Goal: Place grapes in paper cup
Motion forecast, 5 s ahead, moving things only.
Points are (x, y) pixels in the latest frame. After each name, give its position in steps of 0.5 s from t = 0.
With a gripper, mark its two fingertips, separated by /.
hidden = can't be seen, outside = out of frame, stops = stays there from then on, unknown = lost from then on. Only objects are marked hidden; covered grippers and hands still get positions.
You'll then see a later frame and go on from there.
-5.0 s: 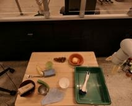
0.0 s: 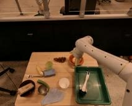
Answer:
robot gripper: (70, 52)/(76, 66) (69, 53)/(75, 66) (68, 53)/(74, 65) (68, 53)/(74, 65) (67, 53)/(73, 65) (66, 53)/(72, 65) (65, 53)/(72, 64) (64, 54)/(71, 64) (64, 54)/(70, 64) (63, 54)/(70, 64) (62, 54)/(69, 64)

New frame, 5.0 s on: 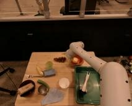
bunch of dark red grapes: (60, 60) (60, 60) (61, 61) (62, 61) (63, 62) (63, 62) (64, 63) (65, 63) (65, 64) (66, 64) (66, 64)
robot gripper: (62, 54)/(69, 64) (62, 55)/(69, 63) (63, 55)/(68, 63) (63, 56)/(68, 63) (63, 57)/(68, 63) (64, 57)/(68, 63) (64, 58)/(68, 62) (64, 59)/(67, 62) (64, 59)/(67, 62) (65, 60)/(67, 62) (65, 61)/(67, 62)

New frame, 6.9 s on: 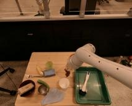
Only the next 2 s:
bunch of dark red grapes: (67, 73) (68, 69) (67, 70) (66, 71) (66, 72)
robot gripper: (66, 69)/(68, 71) (67, 66)/(69, 68) (66, 67)/(68, 68) (65, 67)/(67, 69) (64, 67)/(67, 69)

